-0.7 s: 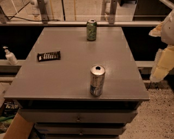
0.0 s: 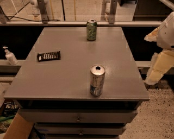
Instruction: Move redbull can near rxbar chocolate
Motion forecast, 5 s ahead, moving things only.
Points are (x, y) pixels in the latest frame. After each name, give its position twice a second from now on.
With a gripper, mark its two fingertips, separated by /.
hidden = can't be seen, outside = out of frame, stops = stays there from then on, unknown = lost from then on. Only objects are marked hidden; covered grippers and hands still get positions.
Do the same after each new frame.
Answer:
silver Red Bull can: (97, 80) (97, 80) (97, 80) (97, 80) (97, 80) (97, 80) (96, 81) (95, 82) (95, 82) (95, 71) (89, 59)
robot gripper: (145, 39)/(147, 83) (136, 48)/(139, 86) (127, 55)/(131, 89) (118, 60)/(122, 95) (105, 64)/(110, 103) (93, 67)/(94, 102) (87, 70)/(86, 95) (84, 74)/(82, 89) (83, 75)/(82, 87) (84, 64)/(82, 76) (79, 50)/(76, 62)

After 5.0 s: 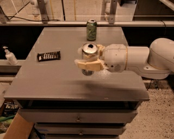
silver Red Bull can: (89, 59) (85, 58) (79, 55) (72, 52) (65, 48) (63, 48) (62, 48) (62, 48) (62, 48) (64, 48) (64, 48)
robot gripper: (79, 50)/(76, 62) (75, 50)/(71, 61) (70, 48)/(66, 58) (64, 45)/(60, 53) (59, 42)/(54, 49) (58, 42)/(53, 48) (57, 42)/(52, 48) (57, 42)/(52, 48) (57, 42)/(52, 48) (69, 34)/(56, 59) (80, 33)/(68, 60)

